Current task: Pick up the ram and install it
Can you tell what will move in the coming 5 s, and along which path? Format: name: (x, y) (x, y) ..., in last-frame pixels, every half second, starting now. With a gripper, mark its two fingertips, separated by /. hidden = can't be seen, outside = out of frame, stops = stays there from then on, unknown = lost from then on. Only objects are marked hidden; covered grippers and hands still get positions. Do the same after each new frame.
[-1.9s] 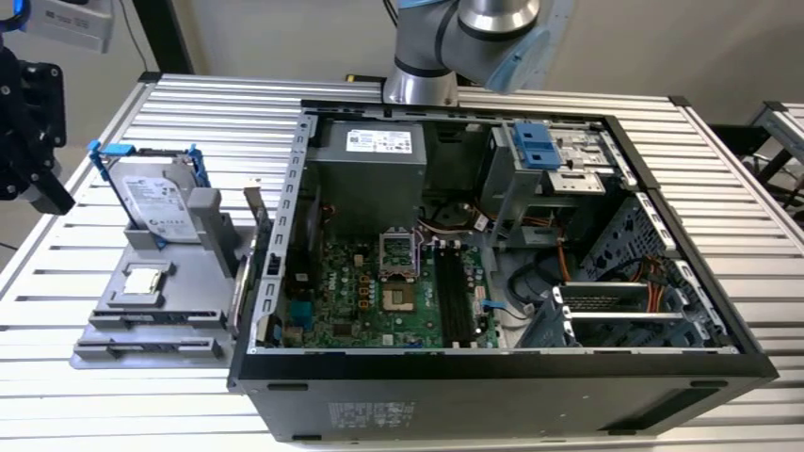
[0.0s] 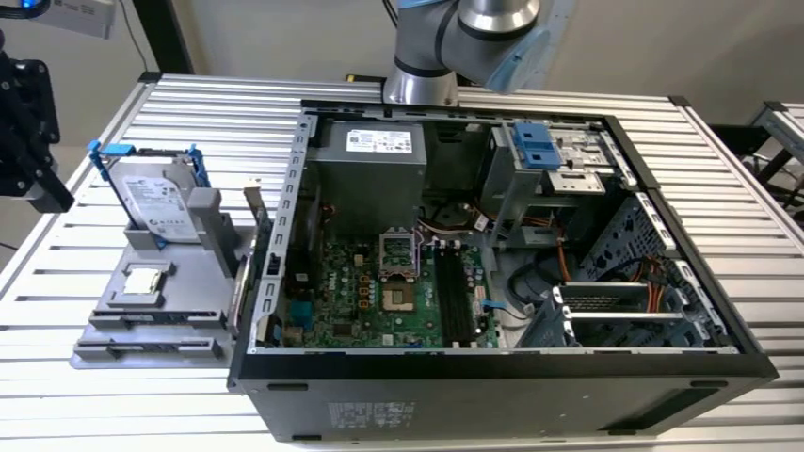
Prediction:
gripper: (61, 206)/(61, 206) (73, 157)/(28, 240) (73, 157)/(28, 240) (73, 157)/(28, 240) (73, 157)/(28, 240) (75, 160)/(31, 243) (80, 168)/(38, 250) (85, 176)/(45, 258) (90, 183)/(52, 265) (95, 191)/(58, 271) (100, 198)/(64, 278)

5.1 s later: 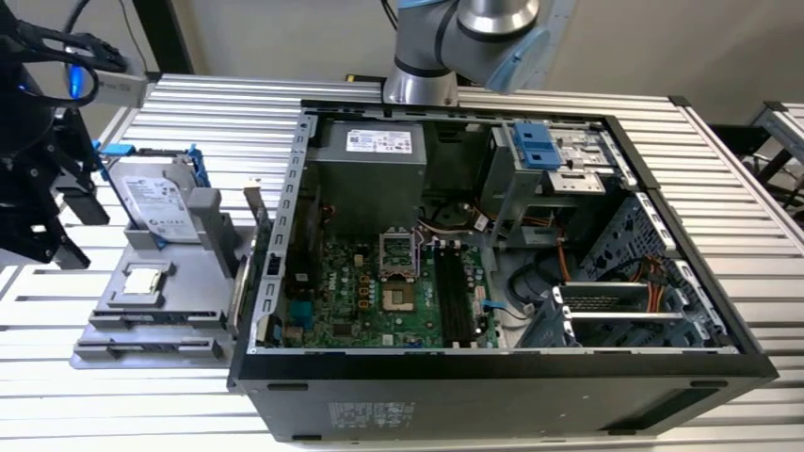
gripper: (101, 199)/(65, 279) (105, 206)/(71, 285) (109, 213)/(76, 292) (112, 222)/(80, 301) (115, 230)/(84, 309) (118, 239)/(87, 319) (116, 244)/(86, 324) (119, 250)/(89, 329) (121, 258)/(93, 337) (123, 267)/(95, 347) (126, 276)/(98, 356)

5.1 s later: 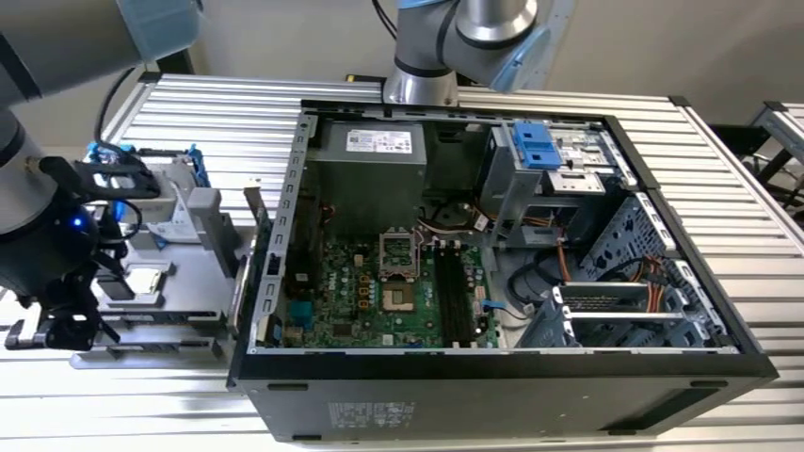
gripper: (126, 277)/(99, 357) (132, 283)/(105, 363) (137, 287)/(111, 366) (140, 290)/(113, 368) (142, 292)/(115, 368) (143, 295)/(118, 371) (146, 300)/(121, 376) stops

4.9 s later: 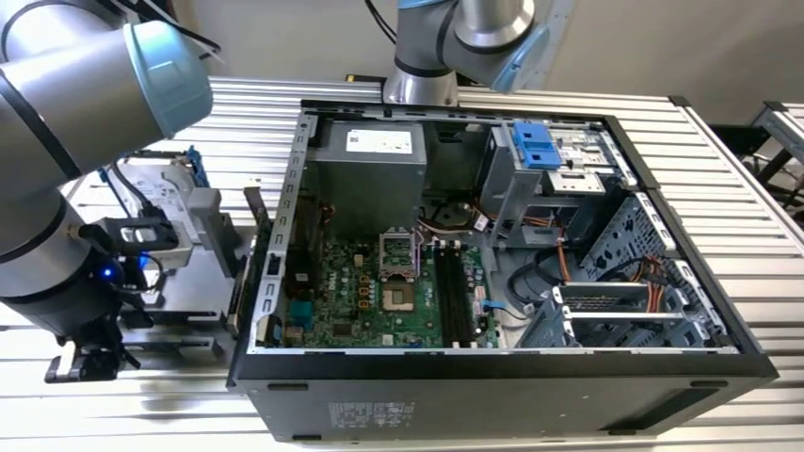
RAM stick: (144, 347) (144, 347) (144, 347) (144, 347) (144, 347) (143, 345) (141, 342) (135, 334) (129, 325) (121, 315) (112, 304)
gripper: (145, 306)/(121, 382) (145, 306)/(121, 382) (145, 306)/(121, 382) (143, 317)/(125, 373) (138, 347)/(138, 347) (138, 347)/(138, 347) (132, 340)/(132, 340) (127, 334)/(127, 334) (120, 324)/(120, 324) (110, 314)/(110, 314) (99, 302)/(99, 302)

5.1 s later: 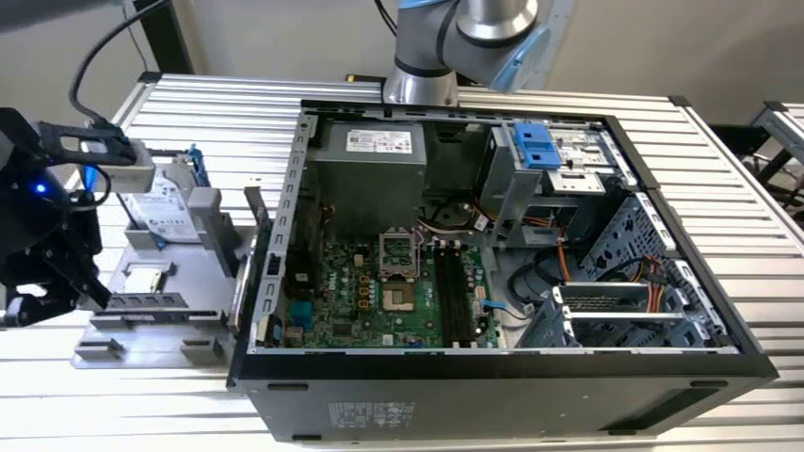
RAM stick: (111, 301) (100, 288) (88, 274) (77, 259) (65, 242) (54, 226) (46, 217) (50, 213) (68, 214) (92, 215) (128, 215)
gripper: (96, 300)/(96, 300) (84, 287)/(84, 287) (71, 272)/(71, 272) (56, 257)/(56, 257) (40, 239)/(40, 239) (22, 220)/(22, 220) (18, 215)/(18, 215) (27, 215)/(27, 215) (61, 216)/(61, 216) (94, 216)/(94, 216) (127, 217)/(127, 217)

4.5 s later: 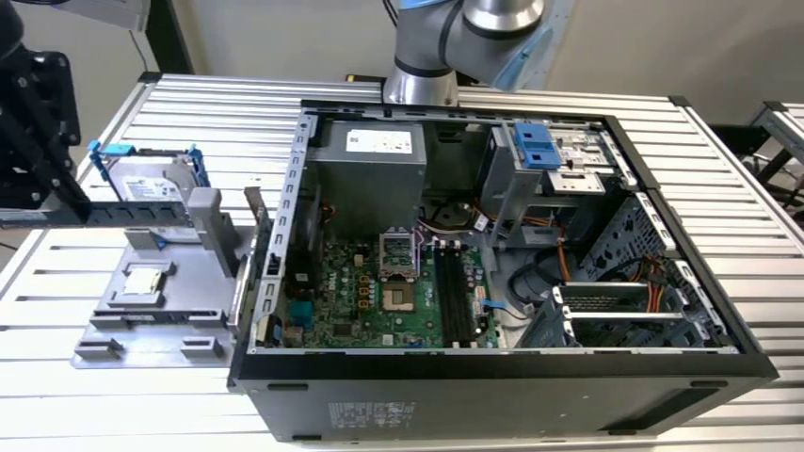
RAM stick: (92, 215) (128, 215) (162, 217) (194, 218) (226, 220) (258, 222) (290, 223) (319, 226) (348, 227) (378, 226) (409, 227)
gripper: (94, 216)/(94, 216) (127, 217)/(127, 217) (160, 217)/(160, 217) (192, 218)/(192, 218) (225, 220)/(225, 220) (256, 222)/(256, 222) (287, 225)/(287, 225) (317, 228)/(317, 228) (346, 228)/(346, 228) (376, 229)/(376, 229) (404, 229)/(404, 229)

